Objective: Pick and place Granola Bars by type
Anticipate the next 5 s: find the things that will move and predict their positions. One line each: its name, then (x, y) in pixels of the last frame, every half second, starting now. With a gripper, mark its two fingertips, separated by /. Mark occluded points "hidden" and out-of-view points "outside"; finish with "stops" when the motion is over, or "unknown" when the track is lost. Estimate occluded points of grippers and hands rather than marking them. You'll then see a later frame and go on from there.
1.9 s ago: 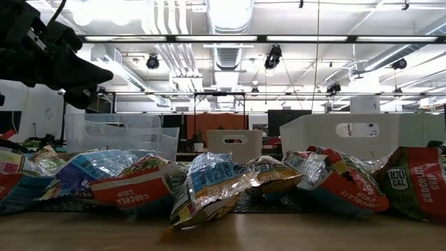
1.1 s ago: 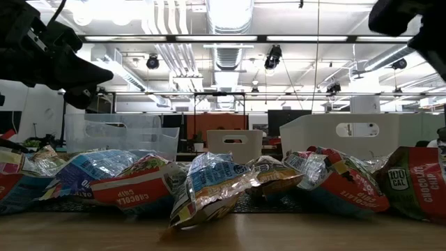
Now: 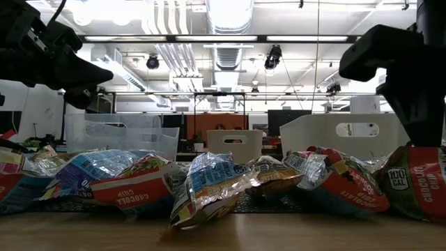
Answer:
light blue and brown granola bar: hidden hidden hidden hidden (403, 100) (363, 43) (328, 67) (321, 87) (318, 109) (313, 118) (314, 121)
robot's right gripper: outside/(434, 164) outside/(431, 182) outside/(436, 183) outside/(441, 181) (424, 99)/(412, 97) (361, 66)/(353, 66) (333, 81)/(329, 82) (329, 98)/(326, 98) (329, 120)/(326, 120) (320, 125)/(318, 125) (324, 126)/(323, 126)

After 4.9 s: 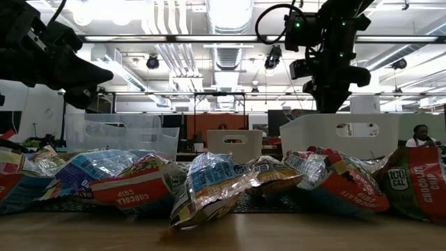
robot's right gripper: (322, 126)/(321, 126) (326, 126)/(322, 126) (325, 121)/(323, 121) (331, 89)/(331, 89) (331, 25)/(331, 25) outside outside outside outside outside/(433, 92) outside/(440, 134)

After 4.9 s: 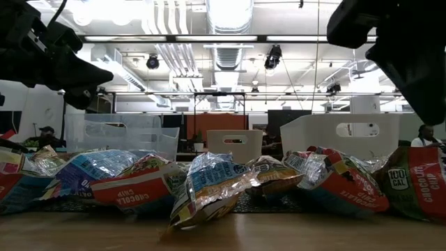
blue and silver granola bar: hidden hidden hidden hidden hidden hidden hidden hidden hidden (422, 121) (354, 66)
robot's right gripper: outside/(440, 127) outside/(399, 150) outside/(403, 160) (445, 165)/(396, 158) (438, 176)/(390, 169) (441, 180)/(393, 174) outside/(400, 177) outside/(410, 179) (444, 182)/(423, 180) (433, 173)/(420, 172) (340, 59)/(329, 58)

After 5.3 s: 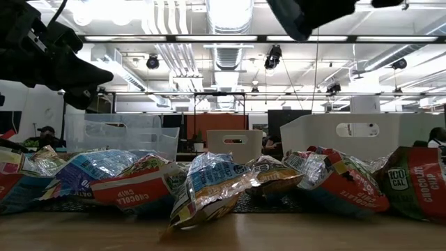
blue and silver granola bar: (286, 10) (265, 12) (242, 38) (235, 76) (238, 108) (240, 121) (237, 121) (235, 121) hidden hidden hidden
robot's right gripper: (298, 32)/(292, 33) (283, 33)/(280, 34) (251, 48)/(250, 49) (245, 87)/(245, 88) (256, 116)/(256, 116) (254, 125)/(253, 125) (251, 125)/(251, 125) (248, 125)/(248, 126) (248, 127)/(248, 127) (248, 93)/(248, 93) (264, 24)/(264, 24)

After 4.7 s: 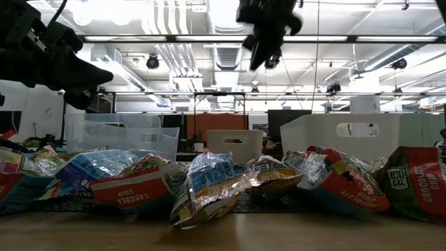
robot's right gripper: (252, 69)/(252, 69) outside outside outside outside (386, 66)/(386, 66) (358, 102)/(358, 102) (400, 129)/(382, 128) (440, 147)/(380, 140) (434, 143)/(373, 135) (422, 163)/(364, 156)

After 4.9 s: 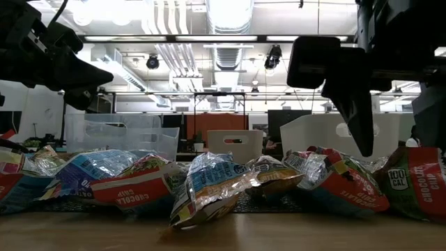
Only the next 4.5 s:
blue granola bar: hidden hidden hidden hidden (394, 165) (397, 150) (324, 19) (279, 7) (251, 42) (252, 50)
robot's right gripper: (430, 162)/(370, 155) (411, 171)/(355, 164) (411, 187)/(355, 180) (398, 186)/(362, 181) (386, 176)/(372, 174) (377, 159)/(366, 158) (327, 37)/(317, 38) (280, 18)/(275, 20) (261, 56)/(260, 57) (257, 62)/(257, 62)

